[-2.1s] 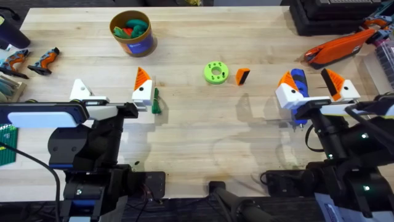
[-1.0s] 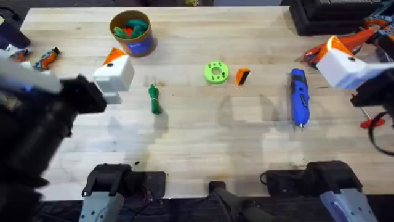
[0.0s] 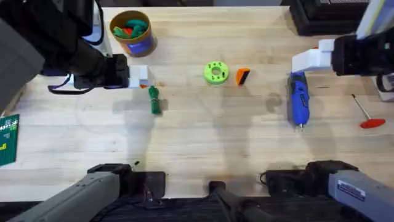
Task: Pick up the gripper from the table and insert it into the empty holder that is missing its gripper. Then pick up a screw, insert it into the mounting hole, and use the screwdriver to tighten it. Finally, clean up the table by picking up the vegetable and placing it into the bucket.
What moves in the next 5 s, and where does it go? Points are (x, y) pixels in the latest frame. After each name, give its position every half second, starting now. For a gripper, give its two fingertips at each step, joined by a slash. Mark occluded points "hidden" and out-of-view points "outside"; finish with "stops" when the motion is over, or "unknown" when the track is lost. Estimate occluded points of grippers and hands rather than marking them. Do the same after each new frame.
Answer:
left gripper: (79, 86)/(145, 87) (108, 96)/(163, 95) (120, 100)/(163, 101) (133, 99)/(153, 103) (130, 77)/(147, 82) (115, 57)/(132, 56) (94, 52)/(137, 49) (71, 58)/(148, 59) (67, 52)/(146, 47) (72, 58)/(144, 48) (114, 69)/(174, 80)

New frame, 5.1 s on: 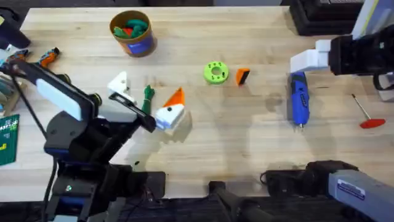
left gripper: (124, 72)/(182, 88) (134, 75)/(188, 98) (145, 80)/(193, 112) (156, 86)/(199, 125) (164, 90)/(204, 136) stops
right gripper: (294, 67)/(344, 65) (294, 67)/(344, 65) (294, 67)/(344, 65) (294, 67)/(344, 65) (294, 66)/(344, 65) (294, 65)/(344, 64) (294, 64)/(344, 62) (281, 65)/(329, 62) (251, 72)/(293, 67) (230, 79)/(266, 73) (228, 82)/(256, 74)

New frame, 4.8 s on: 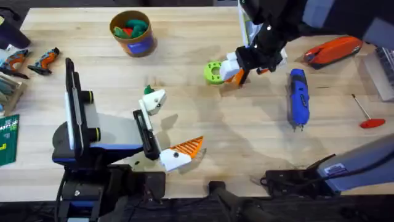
orange gripper finger with black pad: (243, 76) (243, 76) (243, 76) (237, 67) (231, 59) (225, 51) (217, 63) (209, 76) (201, 88) (188, 104) (180, 105)
right gripper: (226, 83)/(258, 74) (232, 81)/(254, 75) (238, 79)/(249, 75) (234, 69)/(242, 68) (229, 58)/(234, 61) (225, 48)/(227, 54) (218, 60)/(221, 68) (211, 73)/(215, 81) (204, 85)/(209, 94) (191, 101)/(196, 109) (184, 101)/(189, 110)

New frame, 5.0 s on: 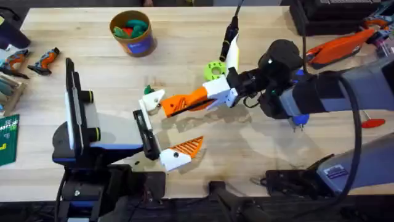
orange gripper finger with black pad: (180, 105) (176, 103) (172, 102) (167, 99) stops
left gripper: (164, 90)/(204, 136) (164, 90)/(204, 136) (163, 89)/(203, 134) (163, 88)/(203, 133) (185, 95)/(203, 131) (186, 97)/(203, 133) stops
right gripper: (184, 101)/(189, 110) (181, 100)/(186, 109) (176, 98)/(181, 108) (169, 96)/(174, 105) (167, 95)/(173, 105) (175, 80)/(183, 99) (228, 49)/(237, 67) (228, 60)/(255, 55) (219, 70)/(246, 60) (214, 76)/(238, 64) (215, 77)/(234, 68)

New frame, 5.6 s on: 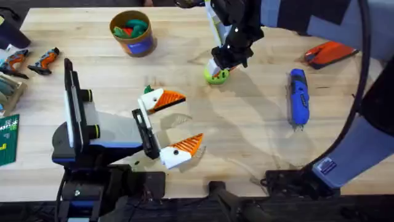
small black screw: (223, 75) (223, 75) (223, 75) (223, 68) (208, 55) hidden hidden hidden hidden hidden hidden
right gripper: (215, 78)/(228, 72) (217, 79)/(227, 75) (220, 77)/(225, 75) (220, 69)/(225, 67) (206, 55)/(211, 53) (180, 76)/(185, 75) (158, 104)/(163, 104) (156, 105)/(161, 105) (159, 105)/(164, 105) (163, 101)/(168, 101) (155, 101)/(159, 101)

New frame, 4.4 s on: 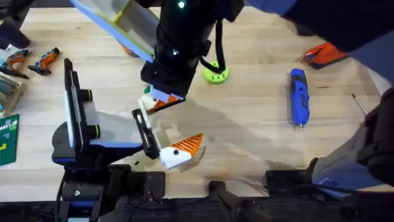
right gripper: (165, 101)/(170, 101) (156, 101)/(161, 101) (153, 101)/(157, 101) stops

